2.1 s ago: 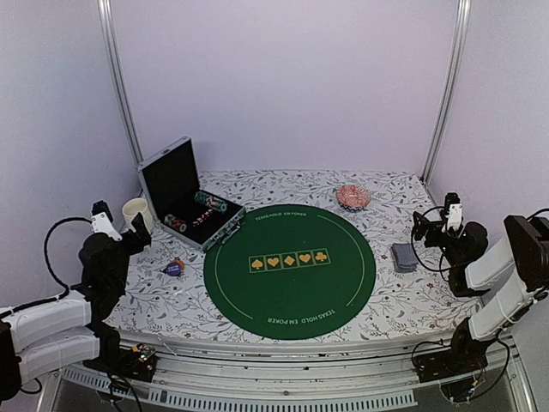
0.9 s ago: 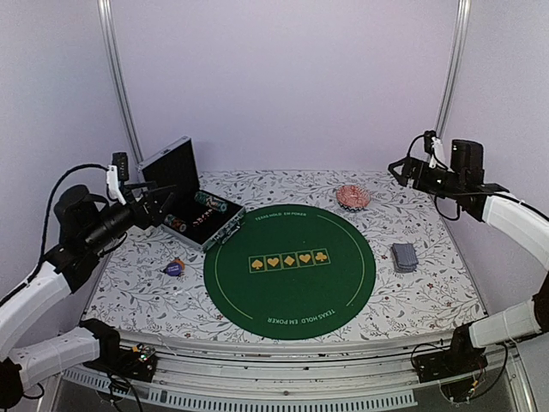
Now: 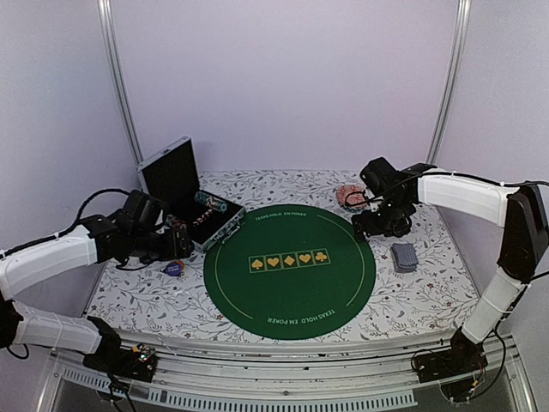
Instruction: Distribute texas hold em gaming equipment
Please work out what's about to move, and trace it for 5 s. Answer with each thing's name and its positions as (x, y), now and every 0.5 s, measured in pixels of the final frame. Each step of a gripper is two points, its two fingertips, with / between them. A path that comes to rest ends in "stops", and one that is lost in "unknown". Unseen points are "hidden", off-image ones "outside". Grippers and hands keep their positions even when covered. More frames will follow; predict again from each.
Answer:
clear dealer button: (179, 295) hidden hidden hidden hidden hidden (281, 289) (283, 285) (294, 278) (349, 247) (351, 249)
left gripper: (189, 233)/(190, 254) (195, 275)/(196, 297) (193, 280)/(195, 299) (192, 285)/(193, 300) (198, 289)/(198, 298) (243, 289)/(246, 298) (282, 290)/(287, 297) (282, 287)/(287, 295) (280, 283)/(290, 292) (262, 260)/(266, 272) (223, 256)/(220, 274)
right gripper: (353, 218)/(358, 241) (353, 223)/(355, 247) (352, 225)/(355, 249) (352, 228)/(354, 251) (346, 227)/(347, 250) (317, 243)/(320, 260) (291, 258)/(294, 269) (285, 270)/(287, 279) (299, 268)/(301, 273) (354, 238)/(356, 244) (357, 231)/(356, 242)

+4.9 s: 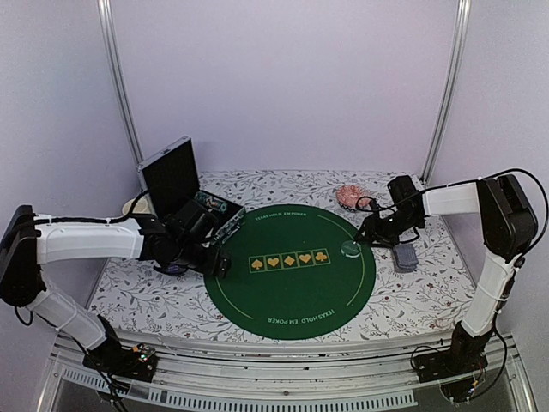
left gripper: (228, 258)/(225, 276) (183, 239)/(184, 261) (182, 246)/(182, 265) (183, 248)/(183, 266) (184, 251)/(184, 268) (184, 256)/(184, 273) (184, 258)/(183, 275) (183, 261)/(182, 277) (182, 262)/(182, 277) stops
right gripper: (358, 233)/(357, 243) (351, 212)/(346, 232) (353, 218)/(349, 239) (354, 220)/(350, 242) (354, 221)/(350, 244) (354, 222)/(350, 245) (354, 223)/(350, 246) (354, 223)/(350, 247) (354, 224)/(350, 248) stops

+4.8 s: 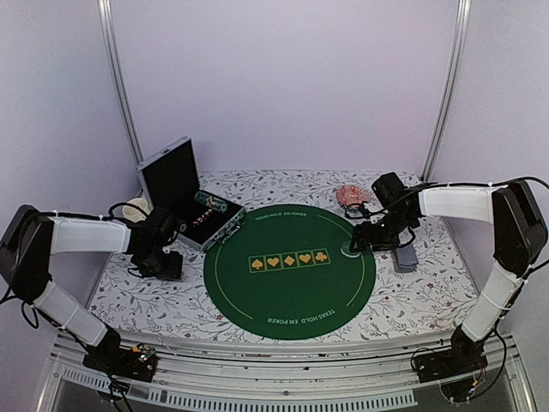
purple small blind button: hidden hidden hidden (244, 272) hidden hidden hidden hidden hidden hidden (293, 281)
left gripper: (181, 264)/(180, 278) (178, 268)/(177, 277) (182, 257)/(180, 265) (233, 269)/(236, 277) (263, 295)/(267, 302) (278, 296)/(281, 303) (283, 295)/(285, 302) (285, 296)/(287, 303) (296, 299)/(298, 306) (298, 298)/(300, 304) (295, 287)/(299, 293)
right gripper: (354, 227)/(351, 251) (354, 227)/(351, 252) (354, 227)/(350, 252) (358, 220)/(351, 243) (363, 236)/(356, 258) (370, 249)/(360, 270) (370, 250)/(358, 270) (369, 249)/(355, 267) (367, 246)/(352, 264) (364, 239)/(348, 257) (329, 254)/(319, 270)

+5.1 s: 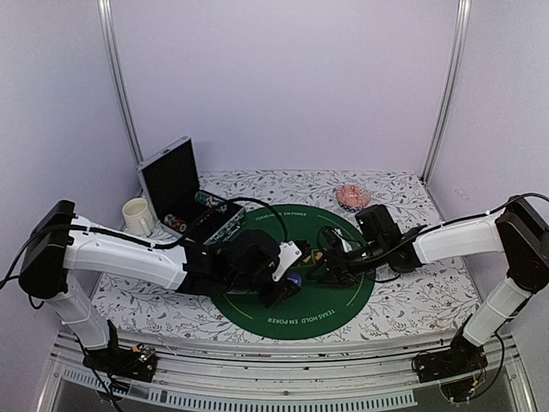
purple small blind button: (293, 281) (291, 276) (288, 277) (287, 275) (291, 251) (296, 212) (293, 220) stops
left gripper: (294, 283)/(298, 289) (293, 279)/(297, 285) (290, 280)/(295, 286) (289, 276)/(294, 282) (274, 268)/(281, 280) (247, 251)/(244, 268) (224, 256)/(219, 275) (193, 241)/(193, 266) (185, 253)/(186, 273) (183, 259)/(184, 275) (182, 263)/(182, 275)
right gripper: (316, 262)/(307, 277) (301, 264)/(299, 278) (294, 254)/(294, 267) (288, 263)/(289, 273) (292, 243)/(294, 249) (298, 205)/(302, 211) (293, 211)/(301, 220) (295, 182)/(288, 200) (307, 202)/(300, 221) (309, 208)/(302, 229) (311, 211)/(305, 232)

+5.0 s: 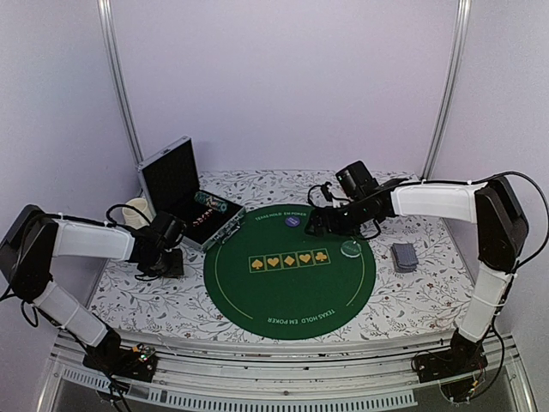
orange big blind button: hidden hidden (146, 280) (119, 299) (119, 299) (119, 299) (119, 299) (123, 298) (148, 294) (191, 292) hidden
left gripper: (182, 264)/(182, 275) (189, 268)/(188, 278) (208, 275)/(205, 285) (223, 277)/(217, 293) (195, 253)/(193, 272) (151, 241)/(155, 261) (141, 276)/(117, 307) (138, 283)/(116, 307) (161, 286)/(142, 302) (205, 287)/(185, 297) (210, 289)/(189, 299)
right gripper: (311, 211)/(305, 232) (316, 211)/(309, 232) (322, 208)/(314, 227) (330, 208)/(322, 227) (337, 209)/(328, 228) (351, 221)/(342, 240) (359, 227)/(351, 246) (360, 225)/(353, 245) (361, 222)/(352, 242) (361, 217)/(352, 237) (361, 212)/(351, 231)

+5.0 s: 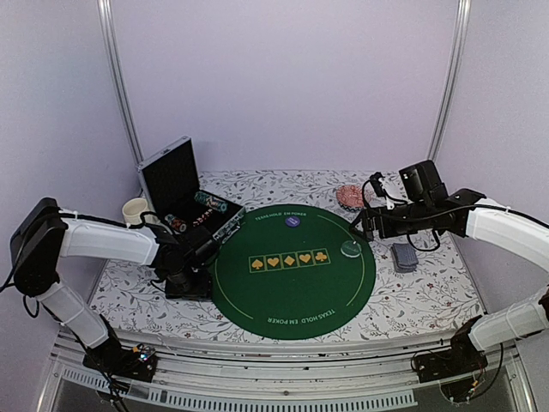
orange big blind button: hidden (191, 291) (190, 292) (187, 293) hidden hidden (241, 300) stops
left gripper: (210, 289)/(190, 299) (206, 286)/(187, 295) (203, 284)/(187, 294) (197, 287)/(187, 295) (225, 288)/(217, 298) (249, 296)/(239, 309) (257, 268)/(243, 291) (204, 226)/(200, 252) (189, 216)/(187, 242) (188, 217)/(182, 236) (188, 218)/(177, 231)
right gripper: (361, 212)/(351, 231) (361, 213)/(351, 232) (361, 213)/(351, 232) (361, 213)/(351, 232) (362, 211)/(351, 231) (364, 210)/(352, 231) (364, 209)/(353, 230) (371, 207)/(361, 227) (380, 206)/(373, 227) (379, 209)/(372, 230) (378, 212)/(370, 234)

